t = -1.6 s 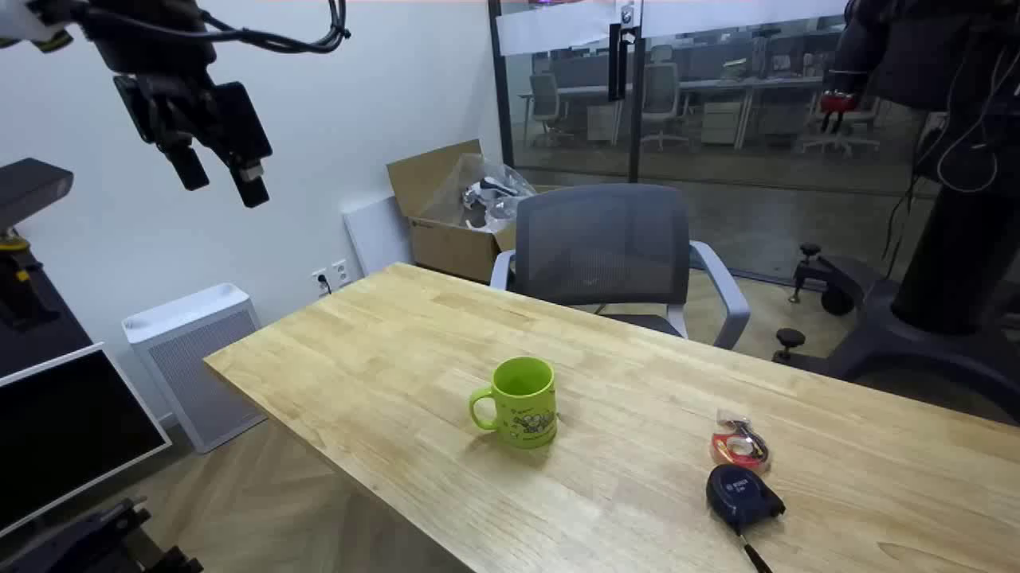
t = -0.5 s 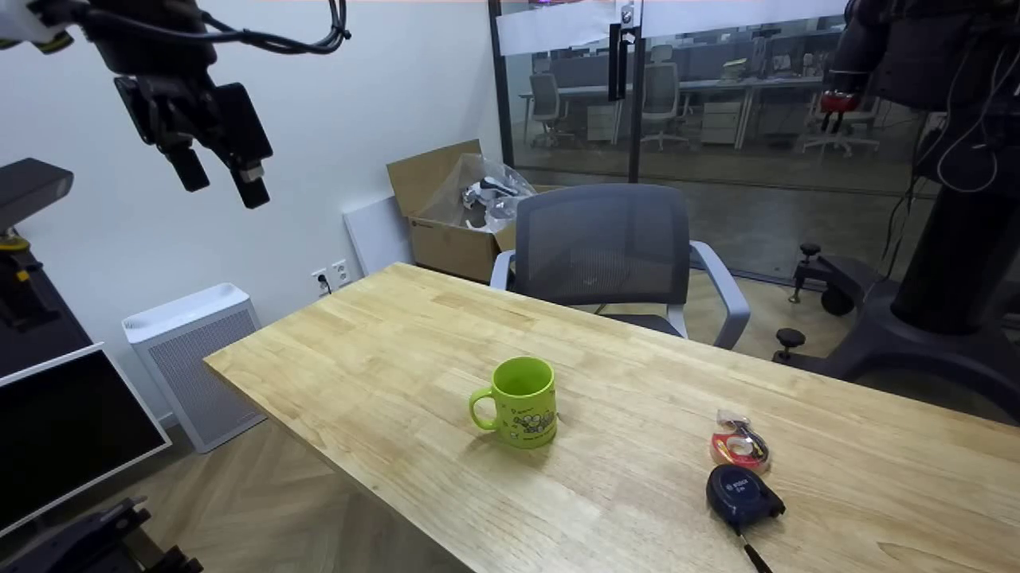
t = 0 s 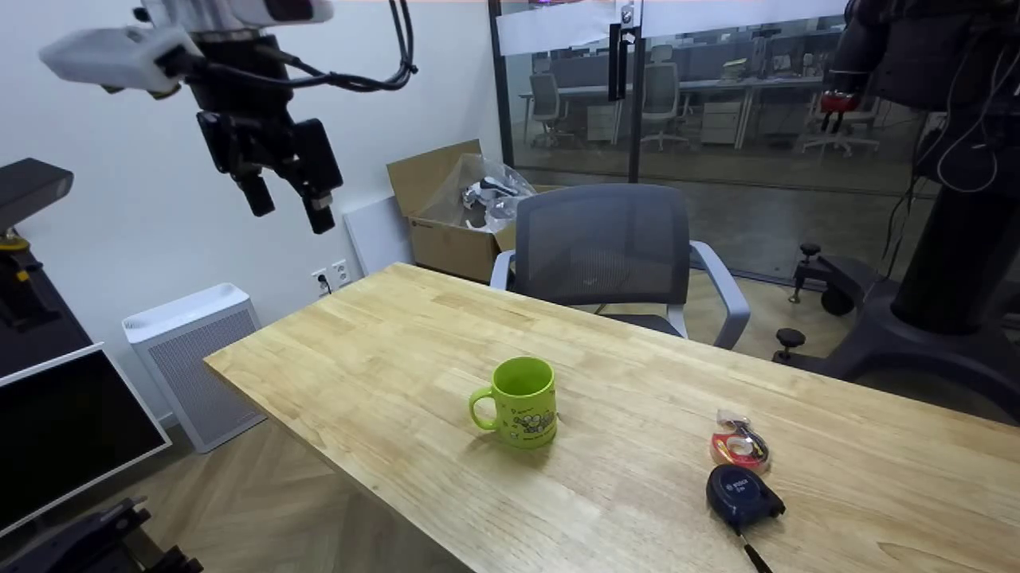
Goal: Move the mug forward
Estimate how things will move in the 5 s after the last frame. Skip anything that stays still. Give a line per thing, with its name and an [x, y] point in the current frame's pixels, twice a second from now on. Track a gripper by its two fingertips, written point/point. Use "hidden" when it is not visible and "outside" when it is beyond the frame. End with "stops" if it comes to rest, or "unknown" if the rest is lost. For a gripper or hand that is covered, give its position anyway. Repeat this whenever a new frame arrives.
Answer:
gripper: [326, 226]/[271, 211] [457, 248]/[401, 233] [509, 288]/[457, 271] [528, 320]/[478, 300] [536, 331]/[485, 309] [565, 342]/[509, 323] [584, 355]/[524, 338] [584, 355]/[524, 339] [580, 368]/[520, 350] [579, 392]/[523, 373] [577, 413]/[523, 393]

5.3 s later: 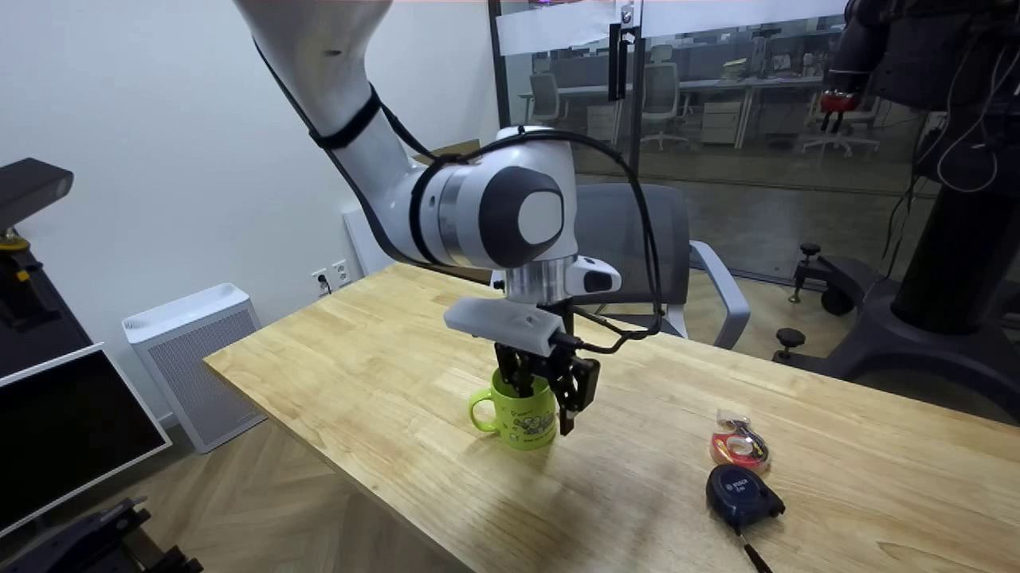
green mug: [518, 403] [511, 421] [505, 399] [507, 355] [546, 362] [588, 374] [610, 375] [614, 369] [619, 363] stops
gripper: [566, 429]/[530, 414] [544, 433]/[534, 429] [539, 407]/[533, 405] [541, 360]/[535, 358] [557, 362]/[551, 360] [617, 383]/[611, 382] [659, 384]/[653, 382] [664, 376]/[658, 374] [653, 372]/[646, 371] [653, 372]/[647, 370] [668, 368]/[638, 360]

